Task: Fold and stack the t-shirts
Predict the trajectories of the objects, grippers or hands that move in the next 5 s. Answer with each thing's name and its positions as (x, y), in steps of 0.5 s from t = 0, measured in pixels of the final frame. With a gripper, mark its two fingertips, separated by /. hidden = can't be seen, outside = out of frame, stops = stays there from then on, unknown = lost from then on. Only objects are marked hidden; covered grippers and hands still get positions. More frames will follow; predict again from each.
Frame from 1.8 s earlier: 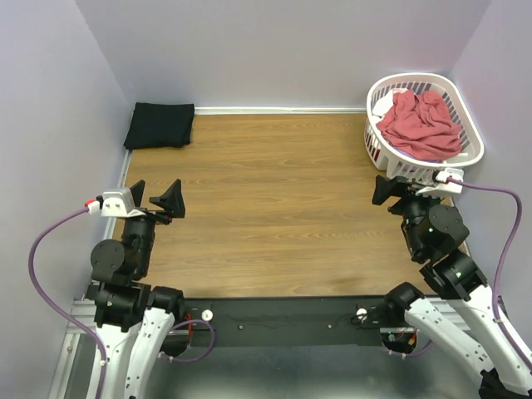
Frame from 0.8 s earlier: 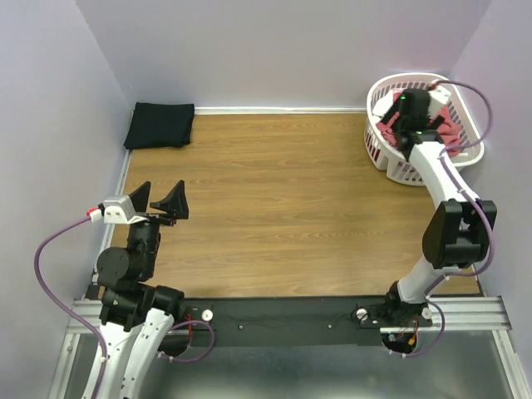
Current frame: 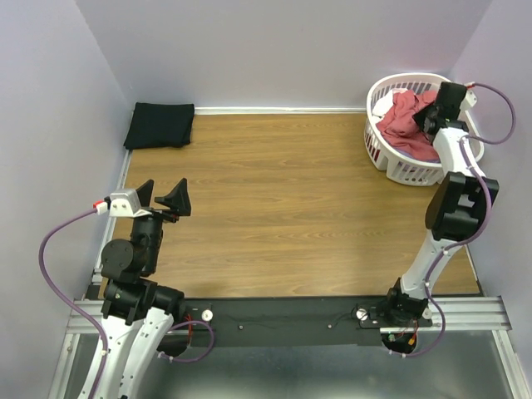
red t-shirt: (418, 125) (327, 105) (267, 180) (252, 221) (252, 221) (251, 219) (258, 193) (274, 168) (264, 184) (252, 198) (255, 193)
robot's left gripper: (153, 179)/(184, 177) (152, 179)/(182, 177) (154, 180)/(184, 177) (176, 180)/(203, 178) (182, 185)/(209, 183) (184, 188)/(210, 186) (176, 187)/(203, 183) (168, 185)/(195, 180) (156, 186)/(183, 178) (160, 187)/(186, 178) (190, 202)/(214, 195)
robot's right gripper: (416, 117)/(416, 117) (362, 36)/(362, 36) (310, 121)/(326, 122) (291, 213)/(307, 208) (270, 262)/(283, 249) (275, 257)/(275, 257) (274, 156)/(274, 156) (293, 51)/(293, 51) (204, 189)/(207, 188) (269, 199)/(282, 197) (297, 188)/(308, 190)

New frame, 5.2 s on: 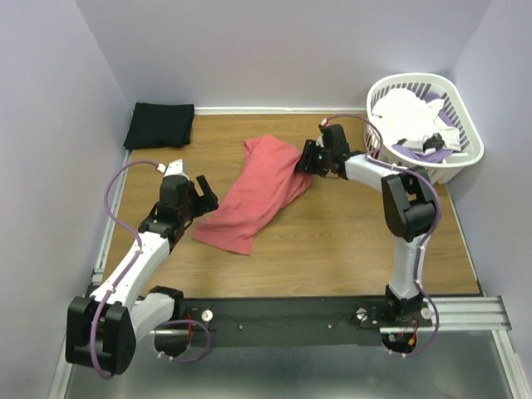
red t-shirt: (257, 191) (267, 186) (269, 185) (269, 185) (269, 185) (269, 167) (265, 158) (254, 157) (248, 176) (252, 190) (256, 190)
robot's left gripper: (193, 204)/(216, 197) (213, 219)/(231, 214) (231, 242)/(250, 240) (233, 249)/(248, 248) (244, 247)/(244, 247) (247, 160)/(247, 160) (235, 135)/(235, 135) (178, 113)/(178, 113) (157, 130)/(157, 130) (181, 165)/(181, 165) (180, 171)/(180, 171)
robot's right gripper: (295, 168)/(305, 171) (303, 152)/(315, 154) (318, 183)/(330, 185) (319, 185)/(332, 185) (318, 188)/(330, 189) (298, 200)/(309, 200) (283, 189)/(293, 190) (305, 168)/(305, 168) (336, 133)/(350, 132) (309, 205)/(321, 203) (308, 221)/(321, 221)

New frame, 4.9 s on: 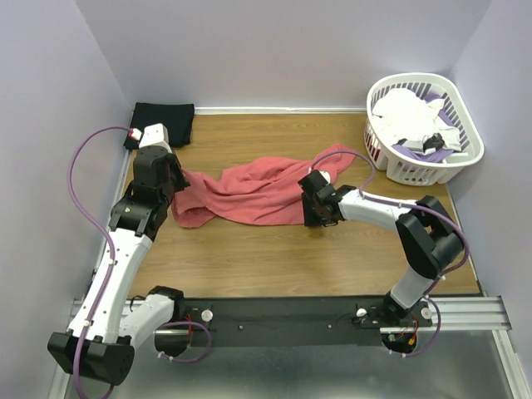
red t-shirt: (256, 190) (256, 190) (256, 190) (256, 190) (256, 189) (255, 163) (246, 121) (249, 171) (269, 236) (274, 237) (274, 224)
robot's left gripper: (180, 170)/(180, 170) (180, 174)/(180, 174) (179, 173)/(179, 173) (180, 174)/(180, 174) (180, 174)/(180, 174) (170, 118)/(170, 118) (85, 51)/(85, 51) outside (170, 111)/(170, 111) (200, 132)/(200, 132) (200, 130)/(200, 130)
robot's right gripper: (308, 223)/(321, 221) (307, 220)/(319, 220) (304, 214)/(317, 214) (307, 220)/(317, 221) (312, 218)/(312, 218) (336, 145)/(336, 145) (411, 60)/(411, 60) (497, 74)/(497, 74) (366, 137)/(366, 137) (354, 157)/(354, 157) (355, 146)/(355, 146)

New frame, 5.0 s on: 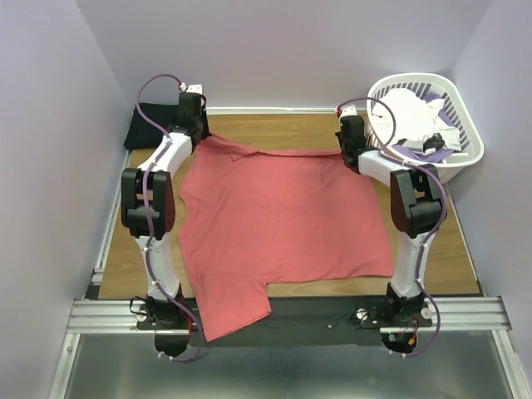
robot's left gripper: (200, 130)/(200, 130) (198, 145)/(198, 145) (198, 168)/(198, 168) (200, 179)/(200, 179) (202, 195)/(202, 195) (204, 199)/(204, 199) (205, 184)/(205, 184) (206, 179)/(206, 179) stops
robot's right gripper: (355, 146)/(355, 146) (356, 149)/(356, 149) (362, 157)/(362, 157) (364, 171)/(364, 171) (365, 181)/(365, 181) (358, 187)/(370, 186) (342, 171)/(356, 171) (357, 183)/(369, 185) (361, 181)/(371, 184) (362, 182)/(362, 182) (369, 189)/(369, 189)

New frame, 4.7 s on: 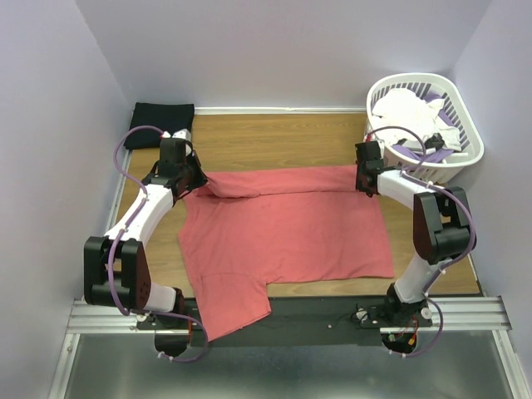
robot's left gripper: (206, 178)/(206, 178) (207, 177)/(207, 177) (212, 156)/(212, 156) (216, 162)/(216, 162) (215, 160)/(215, 160) (214, 160)/(214, 160) (209, 166)/(209, 166) (204, 193)/(204, 193) (204, 210)/(204, 210) (211, 219)/(211, 219) (206, 227)/(216, 222)
robot's right gripper: (367, 187)/(367, 187) (369, 189)/(369, 189) (284, 172)/(284, 172) (238, 192)/(241, 189) (234, 197)/(237, 194) (236, 194)/(236, 194) (238, 195)/(238, 195) (247, 213)/(247, 213) (251, 213)/(251, 213) (255, 214)/(255, 214) (256, 219)/(259, 212)

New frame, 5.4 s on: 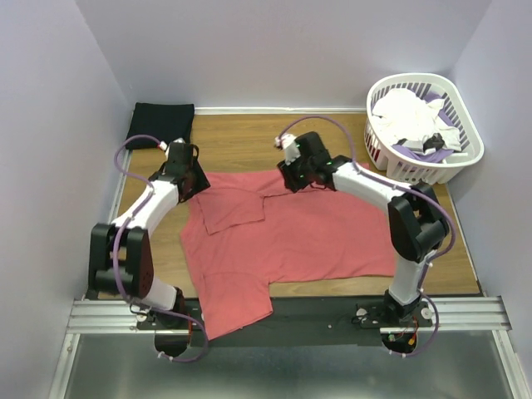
red t-shirt: (275, 232) (274, 232) (249, 222) (249, 213) (250, 205) stops
robot's left gripper: (195, 190)/(206, 185) (190, 187)/(191, 187) (163, 184)/(164, 183) (163, 177)/(164, 177) (166, 160)/(174, 157) (162, 161)/(175, 154) (172, 210)/(184, 203) (168, 229)/(178, 222) (163, 242)/(173, 235) (164, 242)/(172, 237) (168, 238)/(168, 238)
robot's right gripper: (285, 187)/(292, 181) (311, 179)/(319, 176) (317, 169)/(325, 168) (334, 158)/(335, 158) (341, 148)/(343, 149) (314, 147)/(323, 147) (321, 201)/(332, 201) stops

